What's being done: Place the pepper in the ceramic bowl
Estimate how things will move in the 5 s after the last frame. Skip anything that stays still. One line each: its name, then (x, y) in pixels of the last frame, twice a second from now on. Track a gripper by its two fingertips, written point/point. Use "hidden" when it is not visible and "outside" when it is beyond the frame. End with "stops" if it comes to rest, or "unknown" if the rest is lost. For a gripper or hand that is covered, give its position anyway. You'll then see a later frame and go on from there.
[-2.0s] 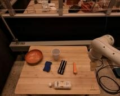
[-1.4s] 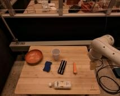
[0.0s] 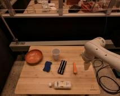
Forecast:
robot's right gripper: (86, 70)/(81, 57) (85, 70)/(79, 57) (84, 70)/(78, 57) (83, 70)/(76, 58) (83, 71)/(75, 59) (83, 71)/(74, 60) (82, 72)/(73, 62) (81, 72)/(72, 63) (81, 73)/(72, 63) (79, 74)/(71, 64) (78, 74)/(70, 65)

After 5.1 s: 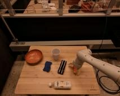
orange pepper: (75, 68) (74, 68) (73, 68) (71, 66) (67, 63) (63, 61) (59, 59) (55, 57) (51, 56) (47, 54) (43, 53)
robot's right gripper: (78, 74)/(70, 65) (76, 74)/(69, 67) (73, 71)/(71, 69) (71, 69)/(70, 68) (67, 67)/(66, 66) (63, 64)/(62, 63) (60, 62)/(58, 61) (56, 61)/(54, 60) (51, 59)/(50, 58) (47, 57)/(46, 56) (44, 56)/(43, 55)

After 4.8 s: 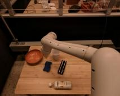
orange pepper: (45, 53) (42, 53) (40, 52) (39, 53) (38, 53) (38, 54) (37, 54) (36, 55) (36, 55) stops
robot's right gripper: (45, 57)/(44, 56) (43, 56)/(41, 55) (41, 55)/(40, 54) (40, 55)/(39, 54) (39, 55)/(38, 54) (38, 56)/(37, 55) (37, 56)/(36, 56) (37, 57)/(36, 56) (36, 58)/(35, 57) (36, 59)/(35, 58) (36, 59)/(35, 58)

